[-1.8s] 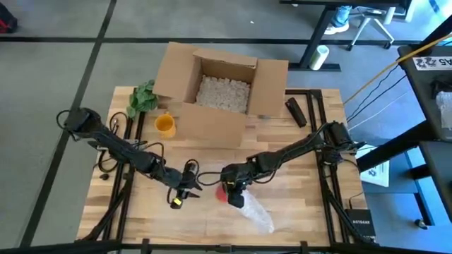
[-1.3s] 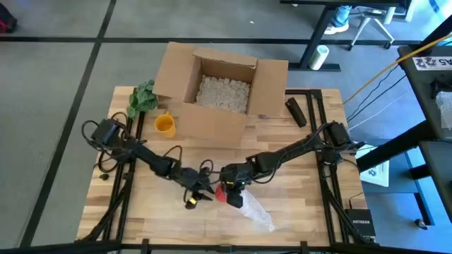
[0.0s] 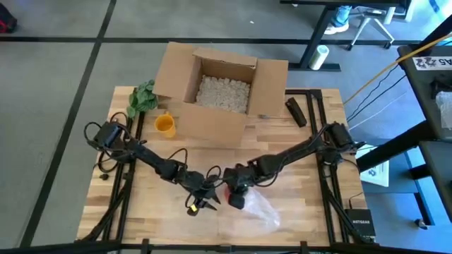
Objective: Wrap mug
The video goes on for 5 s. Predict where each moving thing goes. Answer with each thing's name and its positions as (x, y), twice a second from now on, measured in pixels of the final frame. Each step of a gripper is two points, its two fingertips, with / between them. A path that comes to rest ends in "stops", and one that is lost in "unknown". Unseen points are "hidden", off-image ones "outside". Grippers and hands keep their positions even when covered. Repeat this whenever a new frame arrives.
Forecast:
bubble wrap sheet: (249, 209) (248, 208) (247, 208) (244, 206) (242, 202) (239, 201) (236, 200) (234, 200) stops
right gripper: (234, 197)/(235, 193) (233, 198)/(234, 193) (232, 198)/(233, 194) (229, 198)/(230, 192) (231, 204)/(230, 192) (227, 203)/(227, 191) (224, 203)/(223, 191) (224, 204)/(223, 192) (228, 208)/(227, 196) (231, 211)/(230, 199) (228, 208)/(227, 196)

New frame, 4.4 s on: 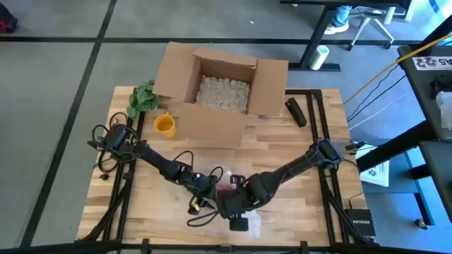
right gripper: (232, 211)/(230, 199) (229, 209)/(227, 197) (225, 204)/(225, 193) (227, 202)/(226, 194) (229, 204)/(228, 195) (229, 206)/(228, 195) (227, 206)/(226, 195) (226, 206)/(225, 196) (226, 205)/(225, 197) (229, 207)/(228, 199) (231, 210)/(230, 202)

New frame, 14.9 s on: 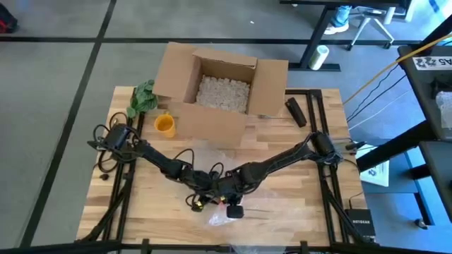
left gripper: (218, 204)/(220, 198) (218, 200)/(220, 195) (218, 199)/(220, 193) (215, 192)/(216, 186) (212, 185)/(213, 179) (194, 178)/(195, 169) (183, 173)/(187, 165) (178, 171)/(181, 163) (174, 170)/(178, 162) (174, 170)/(177, 164) (174, 170)/(177, 166)
right gripper: (225, 204)/(225, 199) (225, 205)/(225, 198) (227, 208)/(227, 200) (229, 208)/(229, 200) (231, 209)/(231, 200) (234, 209)/(233, 201) (237, 210)/(237, 202) (239, 211)/(238, 202) stops

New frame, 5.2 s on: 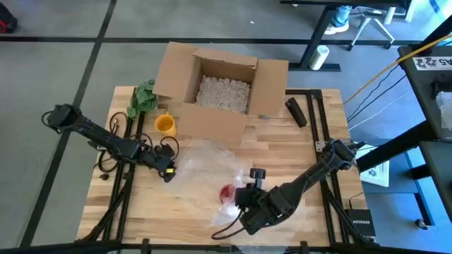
left gripper: (174, 170)/(177, 167) (185, 169)/(187, 166) (193, 169)/(194, 166) (191, 173)/(191, 169) (191, 173)/(192, 169) (191, 172)/(193, 169) (192, 176)/(194, 170) (192, 181)/(194, 172) (193, 179)/(193, 170) (194, 171)/(192, 163) (195, 167)/(196, 165)

